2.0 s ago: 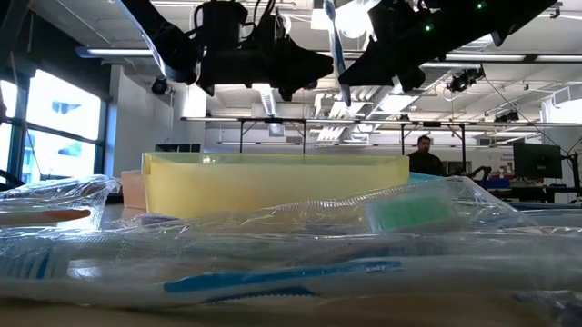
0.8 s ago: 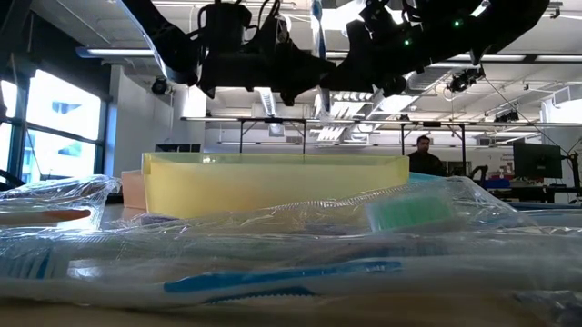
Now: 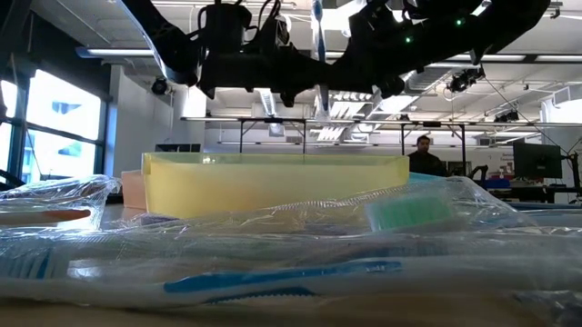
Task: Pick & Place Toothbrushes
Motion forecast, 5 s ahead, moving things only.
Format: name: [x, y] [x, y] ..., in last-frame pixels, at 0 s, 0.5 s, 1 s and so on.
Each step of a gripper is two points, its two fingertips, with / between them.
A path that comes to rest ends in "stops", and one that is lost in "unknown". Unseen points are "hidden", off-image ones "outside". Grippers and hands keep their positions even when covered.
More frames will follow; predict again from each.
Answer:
blue and white wrapped toothbrush: [320, 58] [315, 67] [296, 100] [271, 120] [260, 142] hidden hidden hidden hidden hidden hidden
robot's left gripper: [331, 73]/[331, 71] [323, 79]/[322, 77] [292, 117]/[293, 117] [261, 128]/[262, 129] [251, 148]/[250, 150] [250, 161]/[250, 162] [252, 157]/[251, 160] [255, 155]/[253, 162] [271, 159]/[268, 165] [264, 155]/[262, 162] [265, 155]/[263, 161]
robot's right gripper: [318, 80]/[324, 85] [343, 61]/[353, 73] [370, 65]/[377, 77] [373, 81]/[378, 89] [371, 87]/[376, 93] stops

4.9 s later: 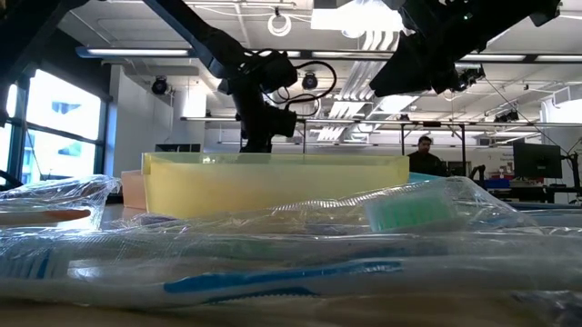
robot's left gripper: [265, 155]/[263, 161] [266, 153]/[266, 158] [289, 134]/[289, 134] [285, 116]/[285, 116] [237, 86]/[237, 86] [192, 67]/[192, 67] [181, 76]/[181, 76] [181, 76]/[181, 76] [179, 84]/[179, 84] stops
robot's right gripper: [371, 88]/[377, 94] [371, 87]/[376, 94] [373, 89]/[377, 95] [375, 93]/[380, 98] [374, 94]/[379, 99] [374, 94]/[379, 99] [374, 93]/[379, 98] [374, 93]/[378, 98] [372, 56]/[375, 65] [395, 66]/[397, 70] [469, 112]/[469, 112]

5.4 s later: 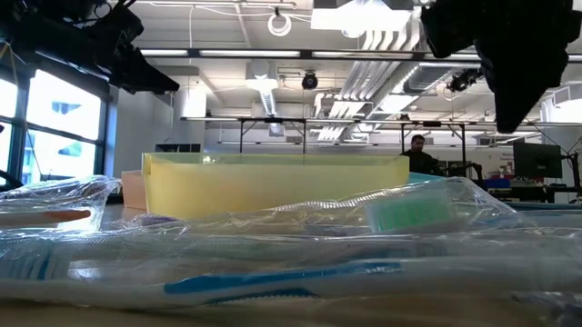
green and white wrapped toothbrush: hidden hidden hidden hidden hidden hidden hidden hidden hidden [562, 199] [522, 146]
robot's right gripper: [506, 135]/[507, 135] [499, 189]/[507, 192] [483, 195]/[493, 199] [477, 196]/[487, 200] [482, 213]/[494, 215] [483, 219]/[495, 221] [492, 241]/[502, 241] [499, 242]/[501, 242] [499, 242]/[500, 242] [497, 237]/[499, 237] [438, 153]/[440, 154]

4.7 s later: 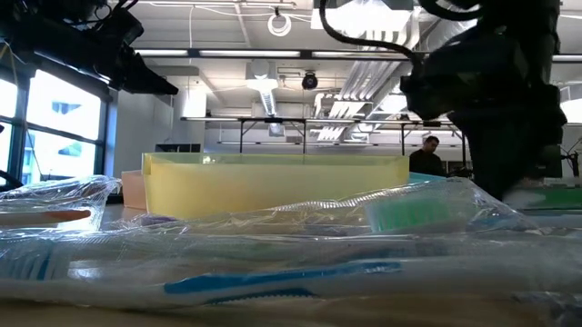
green and white wrapped toothbrush: [562, 199] [495, 110] [396, 84] [357, 93] [365, 117] [376, 143] [383, 153] hidden hidden hidden hidden
robot's right gripper: [484, 208]/[485, 209] [407, 115]/[409, 117] [325, 48]/[326, 50] [328, 65]/[329, 66] [352, 96]/[353, 96] [372, 130]/[374, 131] [379, 144]/[382, 146] [375, 142]/[388, 148] [370, 144]/[383, 150] [362, 136]/[372, 141] [341, 110]/[341, 110]

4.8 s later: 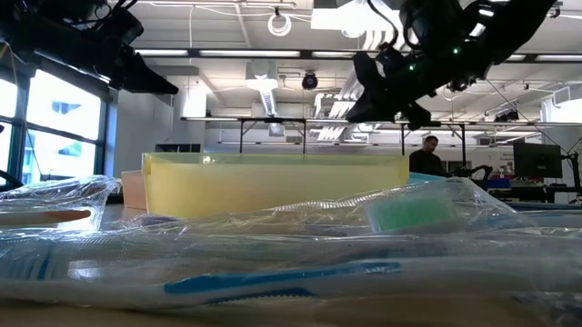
robot's right gripper: [347, 117]/[348, 118] [340, 95]/[340, 95] [342, 88]/[343, 88] [391, 110]/[392, 110] [465, 92]/[465, 93] [527, 77]/[528, 78] outside outside outside outside outside

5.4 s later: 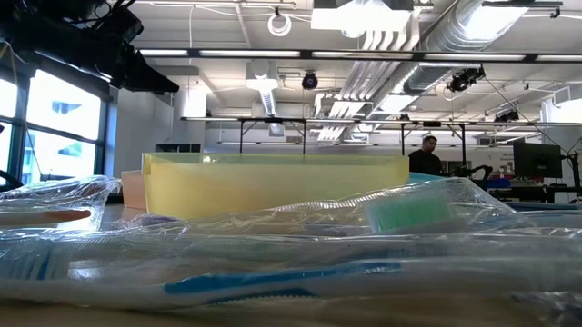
purple and white wrapped toothbrush: hidden hidden [575, 200] [535, 170] [480, 142] [404, 118] [361, 99] [340, 82] [324, 65] [309, 49] [297, 42]
robot's left gripper: [178, 87]/[178, 87] [178, 87]/[178, 87] [178, 87]/[178, 87] [178, 87]/[178, 87] [178, 87]/[178, 87] [177, 89]/[177, 89] [176, 91]/[176, 91] [174, 95]/[174, 95] [178, 85]/[178, 85] [202, 54]/[202, 54] [221, 33]/[217, 24]
robot's right gripper: outside outside outside outside [516, 171]/[517, 171] [419, 140]/[420, 140] [355, 111]/[356, 111] [342, 98]/[343, 98] [331, 79]/[332, 79] [313, 63]/[314, 63] [287, 54]/[287, 54]

